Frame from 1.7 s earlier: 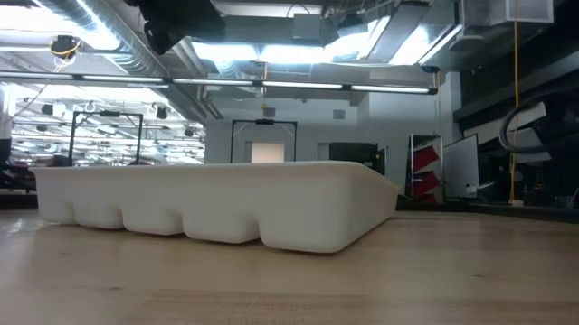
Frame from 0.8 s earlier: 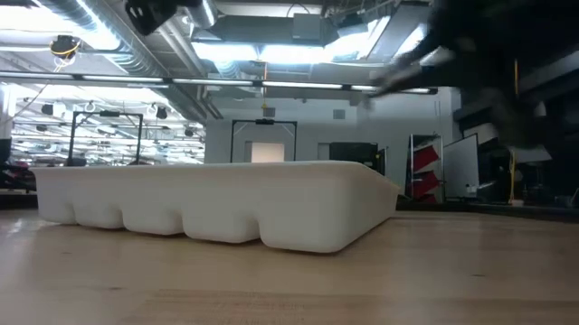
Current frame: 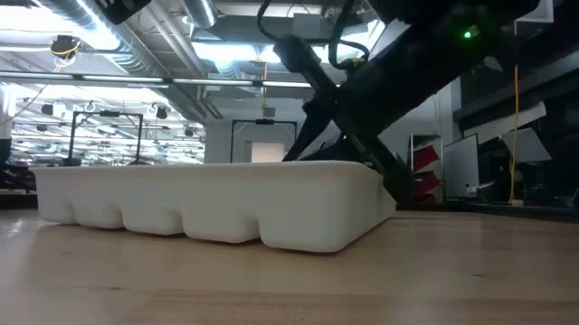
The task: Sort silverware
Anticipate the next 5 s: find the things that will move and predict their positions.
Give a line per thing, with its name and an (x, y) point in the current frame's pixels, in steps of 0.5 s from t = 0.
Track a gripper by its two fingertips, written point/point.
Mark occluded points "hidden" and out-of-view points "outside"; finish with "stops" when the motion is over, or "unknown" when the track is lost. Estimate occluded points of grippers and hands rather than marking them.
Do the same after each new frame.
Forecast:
robot's left gripper: outside outside outside outside outside (173, 10)/(170, 0) stops
robot's right gripper: (284, 164)/(286, 166) (293, 186)/(296, 188) (284, 176)/(300, 193) (281, 170)/(294, 185) (289, 125)/(301, 138) (282, 155)/(294, 166) (285, 167)/(298, 176) (286, 101)/(297, 111) outside/(563, 5) outside outside

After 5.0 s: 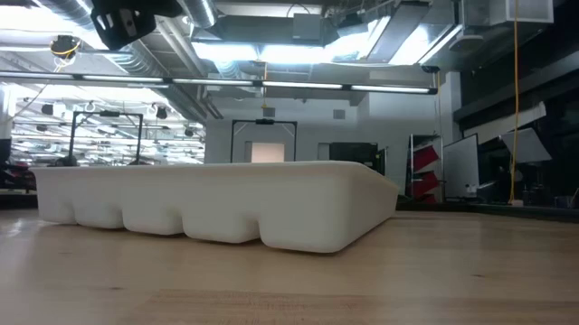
grey utensil: hidden hidden hidden hidden (470, 18) (386, 71) (274, 142) hidden hidden hidden hidden
robot's left gripper: (175, 12)/(173, 1) (183, 16)/(183, 6) (184, 16)/(184, 7) outside outside outside outside outside outside outside outside
robot's right gripper: outside outside outside outside outside (276, 65)/(277, 67) (268, 151)/(269, 151) (281, 185)/(283, 187) (280, 185)/(289, 194) (284, 192)/(292, 198) (298, 189)/(307, 194)

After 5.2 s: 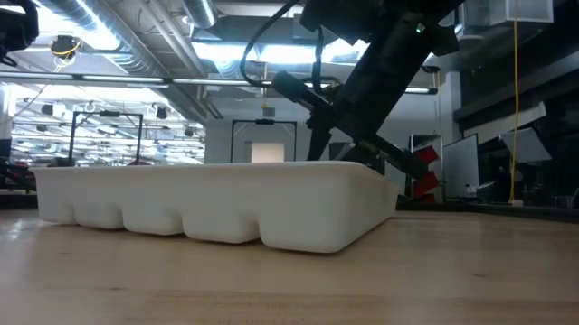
robot's left gripper: outside outside outside outside (141, 18)/(140, 12) (188, 41)/(188, 38) (145, 58)/(145, 55) (145, 98)/(145, 95) (147, 99)/(146, 97) stops
robot's right gripper: (302, 186)/(310, 192) (289, 176)/(296, 182) (266, 121)/(273, 129) outside outside outside/(492, 5) (494, 18)/(491, 26) (476, 51)/(472, 59) (471, 73)/(467, 80) (470, 79)/(465, 82) (470, 78)/(465, 80)

